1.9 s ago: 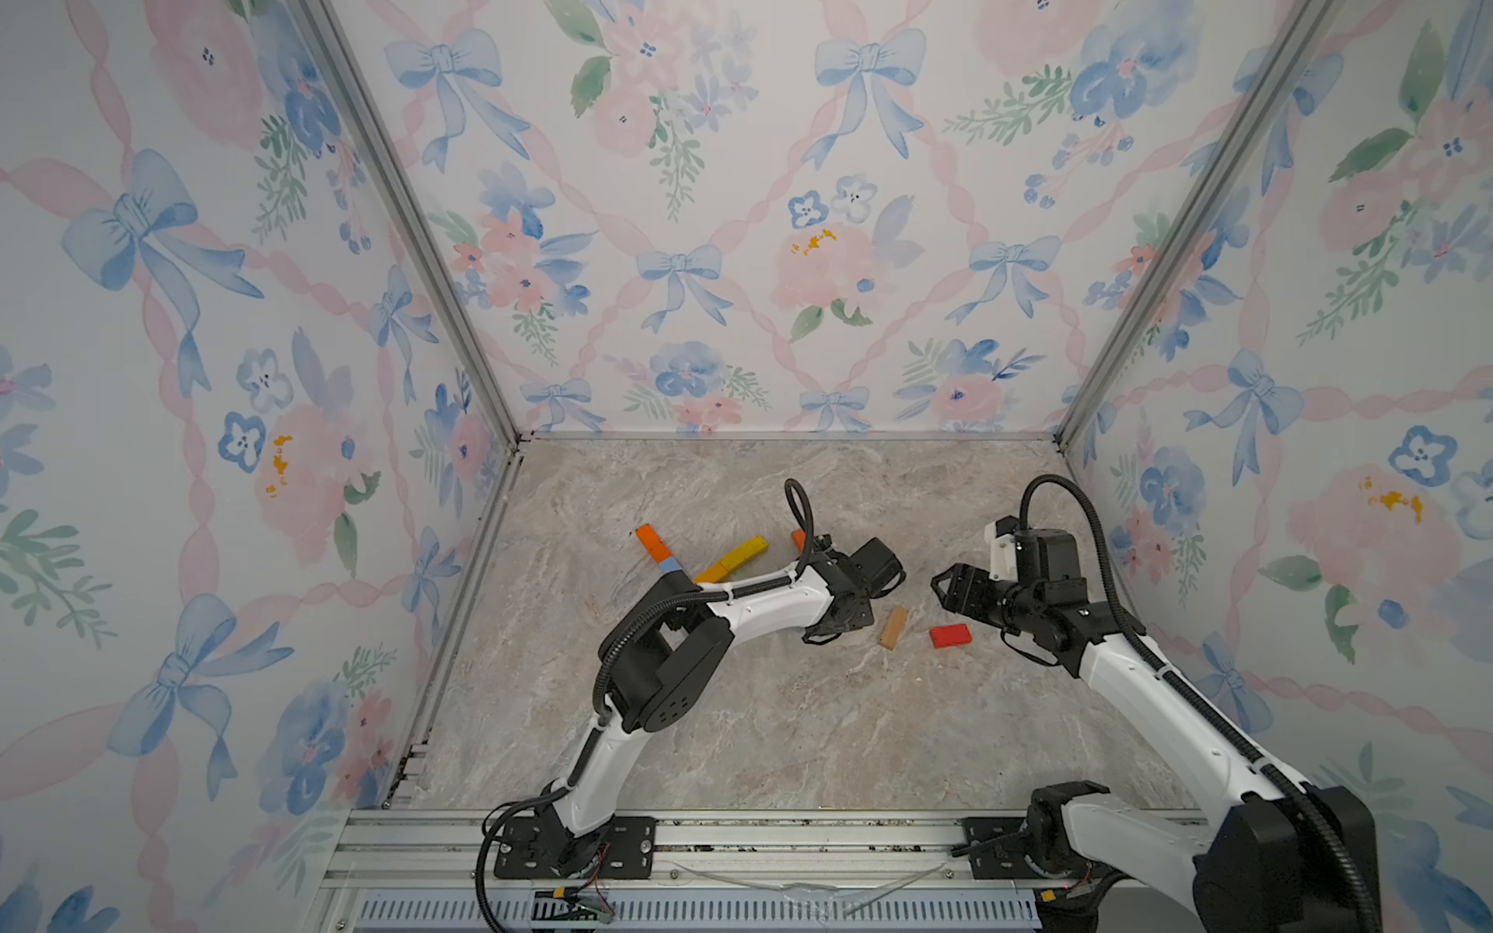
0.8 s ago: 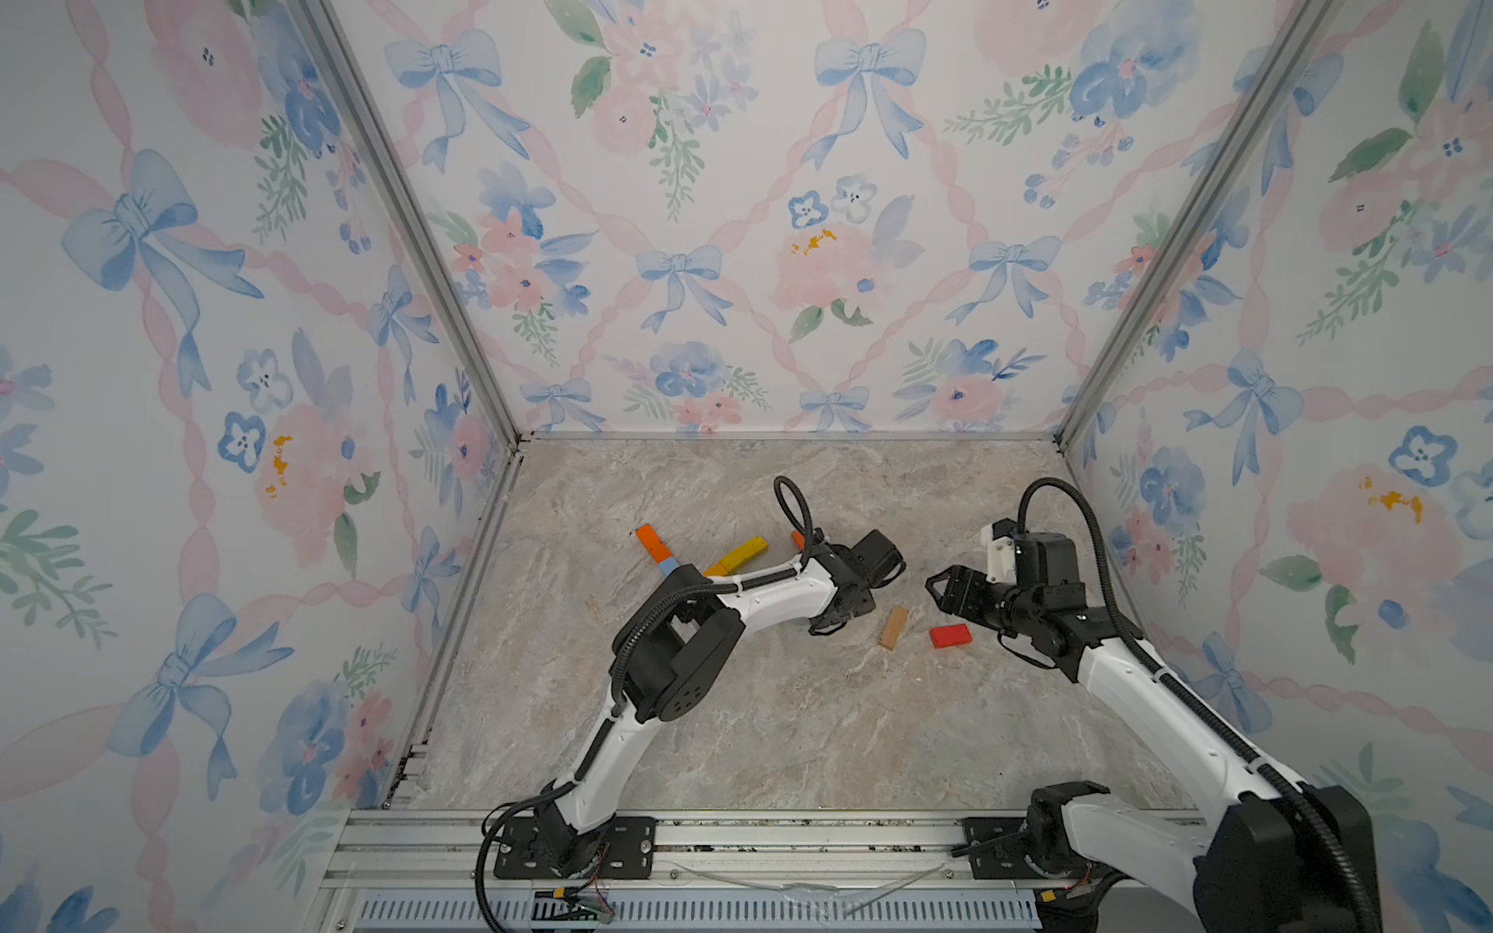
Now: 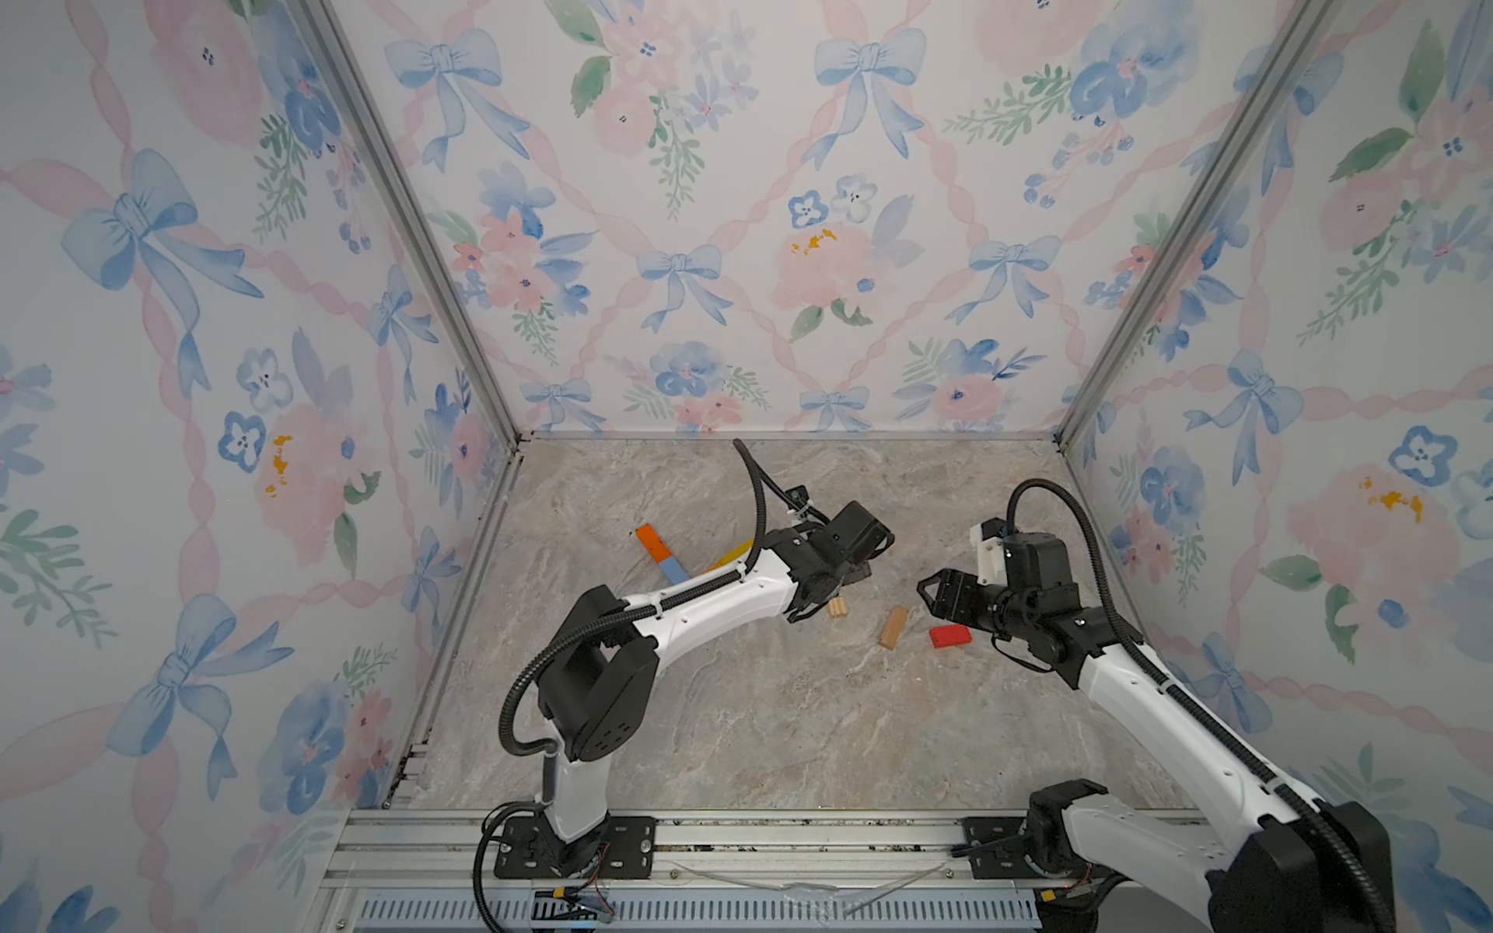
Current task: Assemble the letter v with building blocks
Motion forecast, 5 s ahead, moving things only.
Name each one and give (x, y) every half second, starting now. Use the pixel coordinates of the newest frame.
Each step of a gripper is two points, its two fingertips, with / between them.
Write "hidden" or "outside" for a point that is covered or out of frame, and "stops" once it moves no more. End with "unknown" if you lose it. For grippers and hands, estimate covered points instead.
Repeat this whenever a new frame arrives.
robot's left gripper: (803, 571)/(848, 555) (738, 574)/(784, 563) (692, 589)/(737, 580) (688, 591)/(733, 581) stops
robot's right gripper: (918, 587)/(952, 597) (869, 589)/(906, 591) (836, 601)/(873, 598) (825, 618)/(861, 612) (826, 618)/(853, 613) (829, 611)/(845, 608) (835, 607)/(850, 603) stops

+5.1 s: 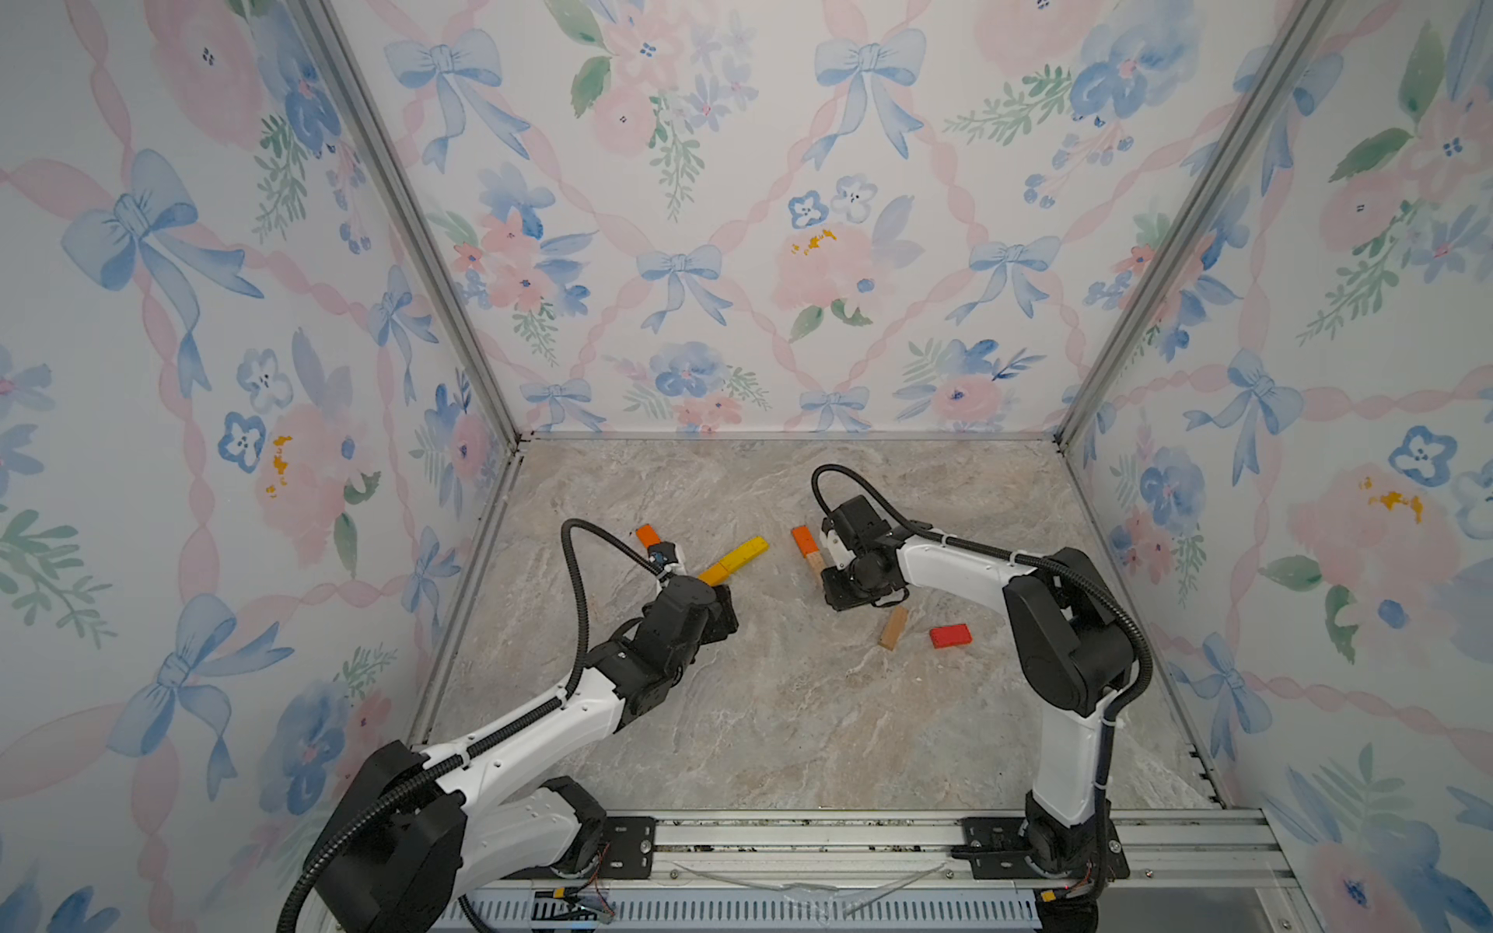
robot's left gripper: (684, 602)/(727, 590) (684, 602)/(727, 591) (683, 602)/(727, 591) (685, 604)/(728, 592) (686, 604)/(728, 592) (710, 600)/(742, 592) (831, 564)/(863, 568) (876, 606)/(907, 616) (880, 615)/(914, 630) (893, 619)/(912, 629) (894, 616)/(903, 622)
robot's right gripper: (829, 600)/(844, 596) (827, 601)/(842, 597) (823, 602)/(842, 597) (816, 603)/(850, 593) (843, 567)/(868, 563) (879, 592)/(880, 592) (933, 585)/(935, 585) (968, 593)/(976, 597) stops

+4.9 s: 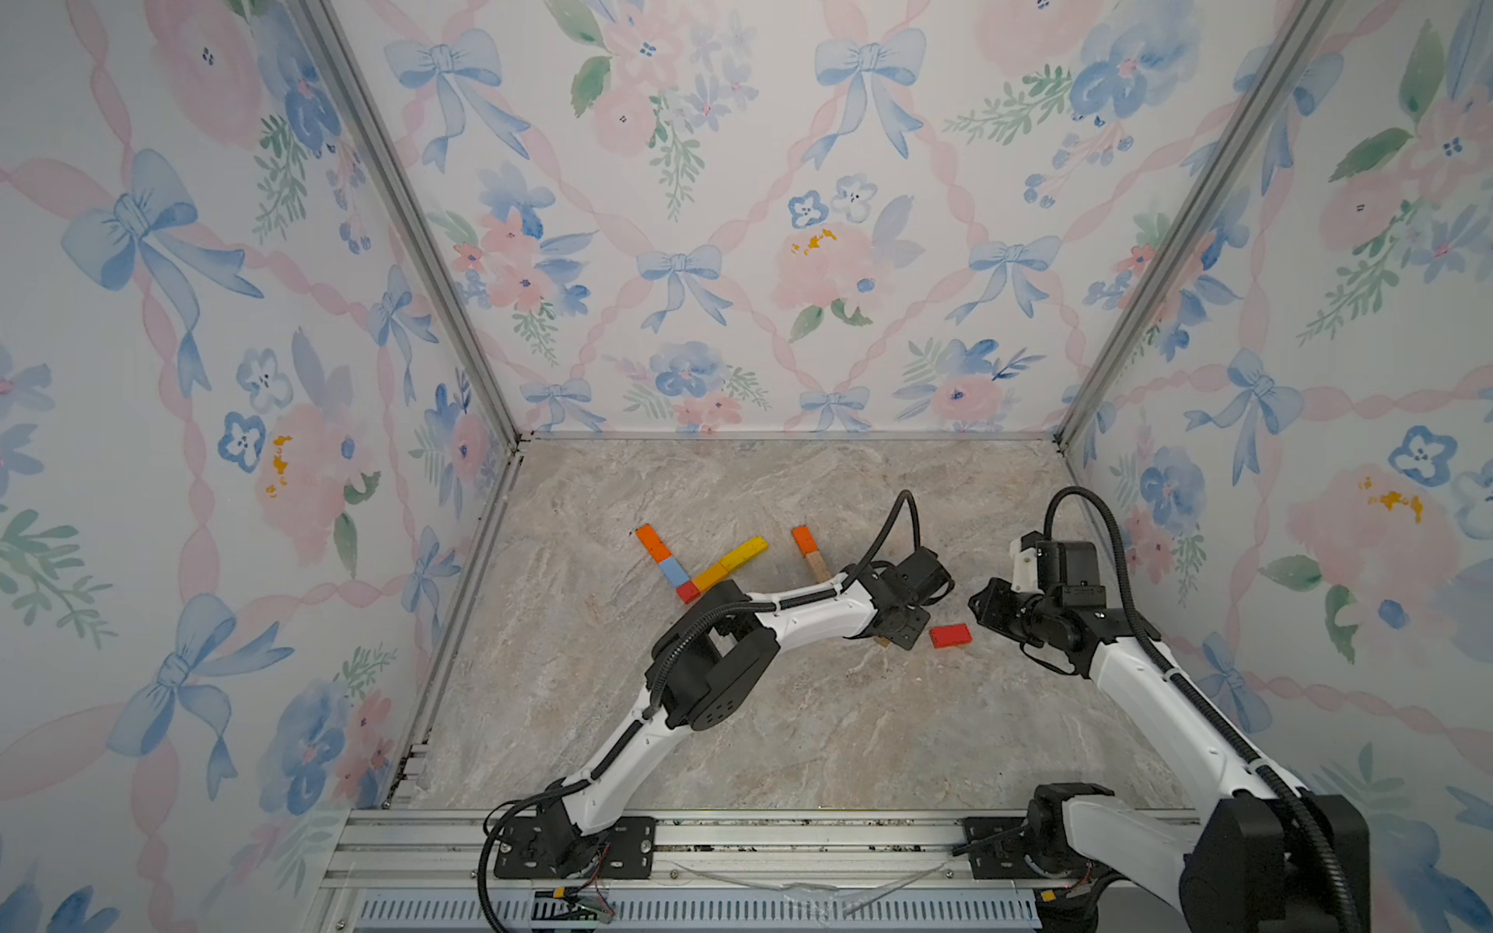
robot's left gripper: (894, 618)/(904, 624) (903, 585)/(912, 592) (885, 567)/(893, 574) (881, 572)/(888, 580) (876, 574)/(884, 582) (873, 573)/(880, 580) (870, 579)/(877, 586) (870, 579)/(877, 587) (870, 579)/(877, 587) (869, 578)/(878, 588) (861, 569)/(882, 591)

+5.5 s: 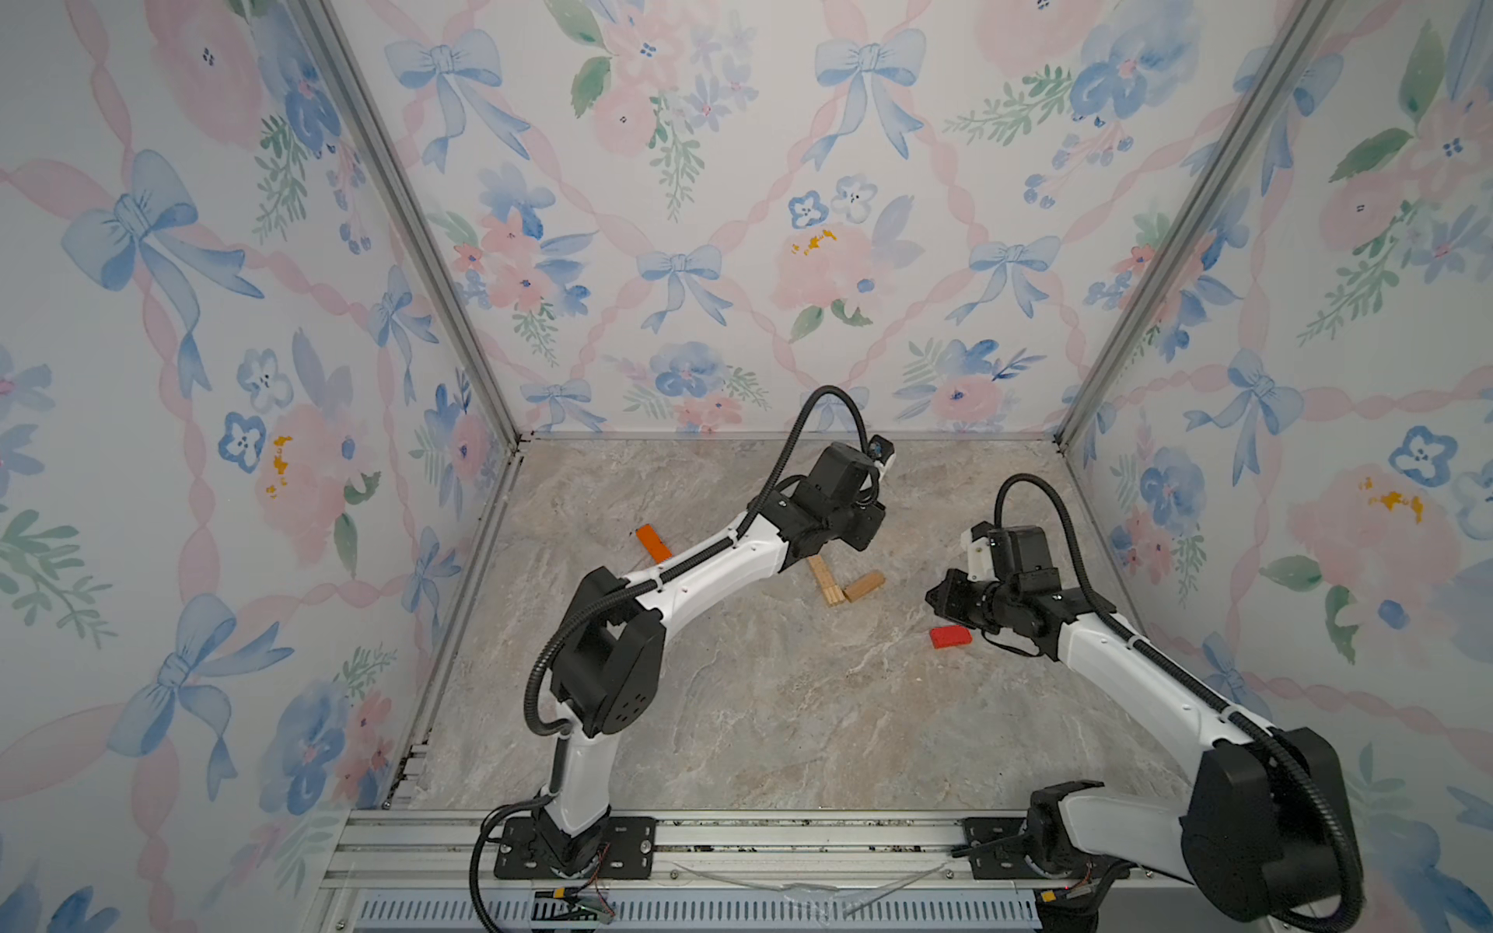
robot's left gripper: (860, 501)/(880, 514) (759, 526)/(767, 526) (743, 568)/(751, 567) (747, 566)/(755, 565) stops
robot's right gripper: (926, 597)/(931, 599) (876, 598)/(876, 598) (864, 602)/(865, 602) (862, 602)/(863, 602) (860, 601)/(861, 601) (858, 599)/(860, 599) (873, 588)/(878, 589) (882, 574)/(907, 583) (870, 572)/(896, 582) (866, 568)/(888, 578) (867, 568)/(884, 576)

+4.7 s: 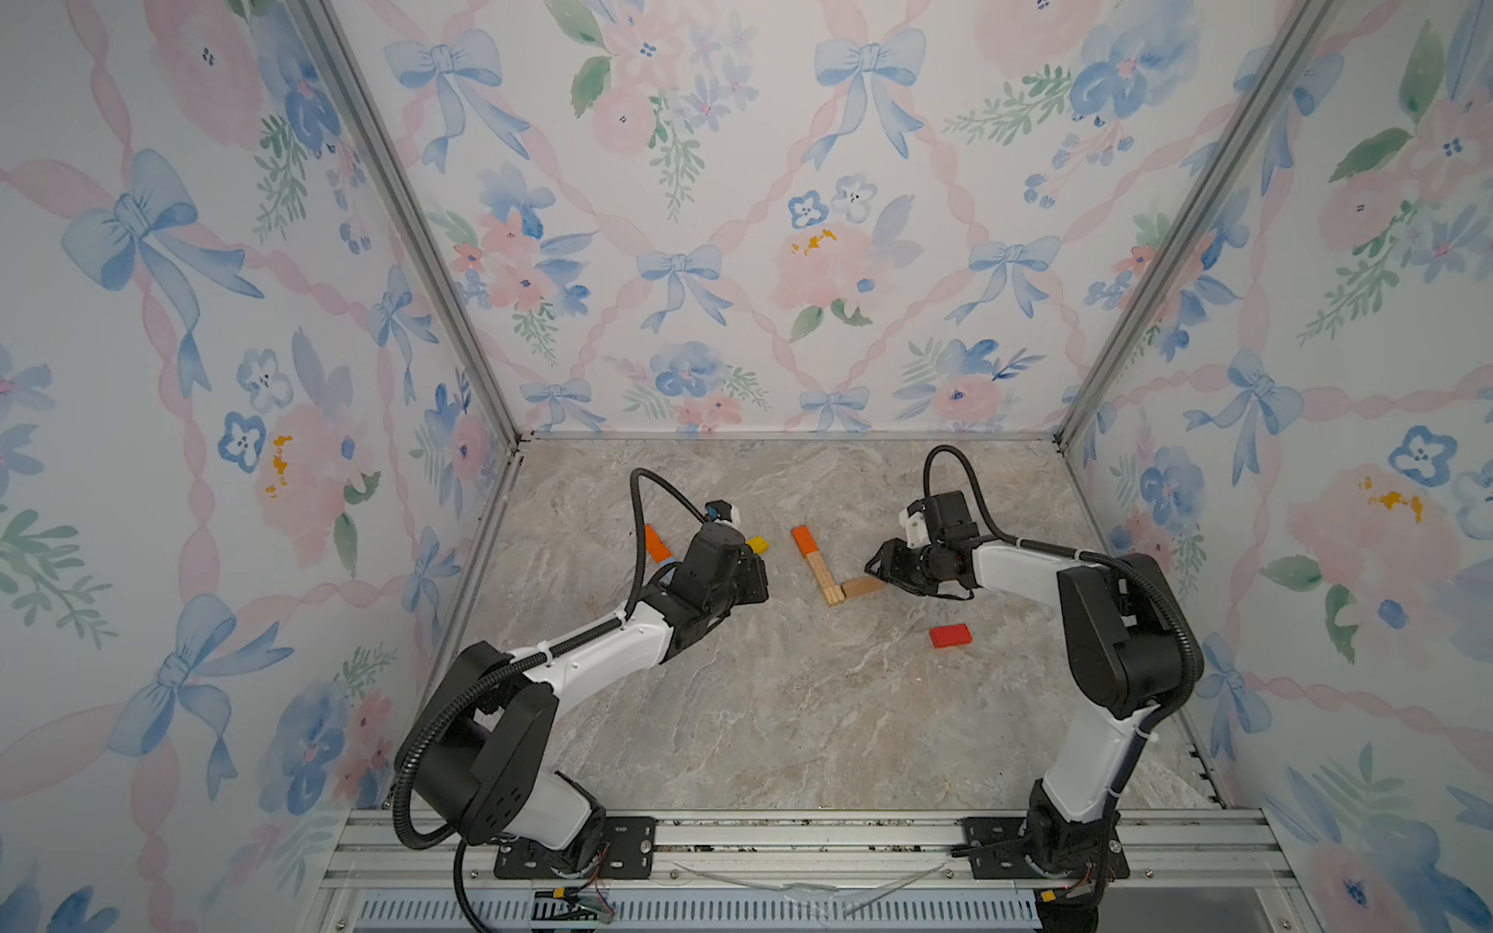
robot's left gripper: (756, 568)/(764, 567) (755, 568)/(764, 567) (755, 569)/(764, 567) (755, 569)/(764, 567) (754, 568)/(763, 567) (754, 568)/(763, 567) (754, 568)/(763, 567) (757, 563)/(766, 562) (805, 557)/(819, 558) (870, 574)/(894, 587) (918, 602)/(946, 627)
robot's right gripper: (867, 569)/(887, 578) (866, 568)/(883, 576) (865, 567)/(882, 575) (867, 568)/(881, 575) (869, 570)/(880, 575) (870, 571)/(880, 576) (871, 571)/(882, 576) (872, 561)/(894, 572) (917, 545)/(942, 558) (957, 568)/(986, 584) (1000, 589)/(1032, 609)

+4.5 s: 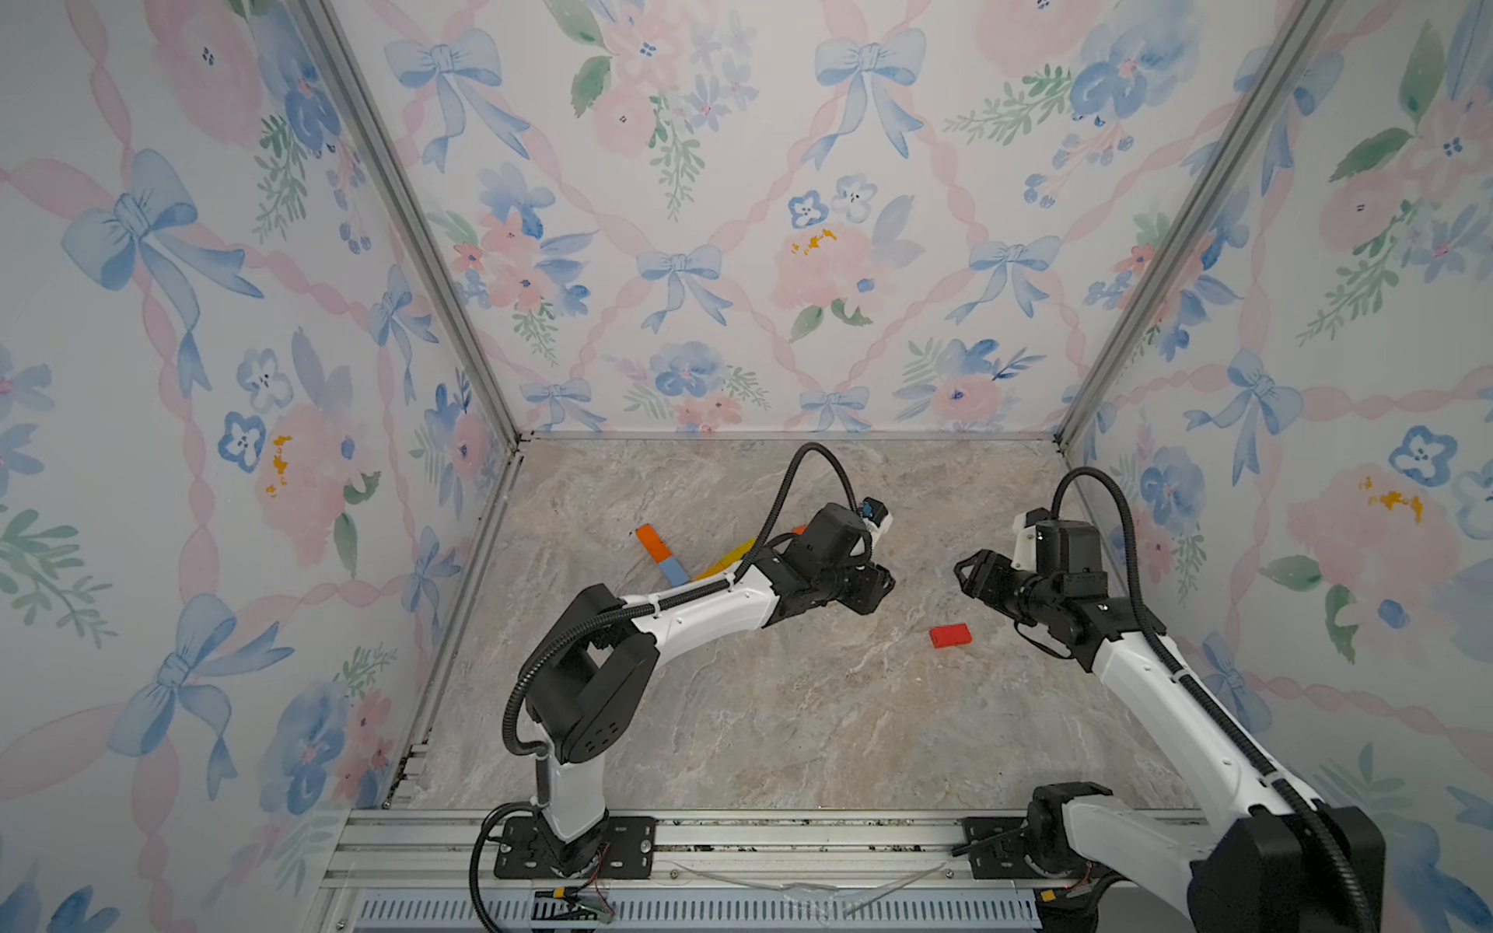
red rectangular block: (949, 634) hidden hidden hidden hidden hidden hidden hidden hidden (921, 553) hidden
robot's left gripper: (870, 574)/(893, 587) (918, 602)/(946, 627) (941, 618)/(967, 651) (943, 622)/(966, 654) (949, 630)/(958, 643) (947, 628)/(957, 641) (943, 623)/(954, 635) (927, 594)/(939, 604) (914, 561)/(927, 570) (920, 543)/(931, 552) (908, 564)/(918, 575)
robot's right gripper: (957, 568)/(986, 584) (1000, 589)/(1032, 609) (1021, 598)/(1056, 620) (1026, 600)/(1060, 623) (1023, 605)/(1057, 628) (1017, 607)/(1049, 630) (1011, 606)/(1041, 630) (1009, 603)/(1039, 626) stops

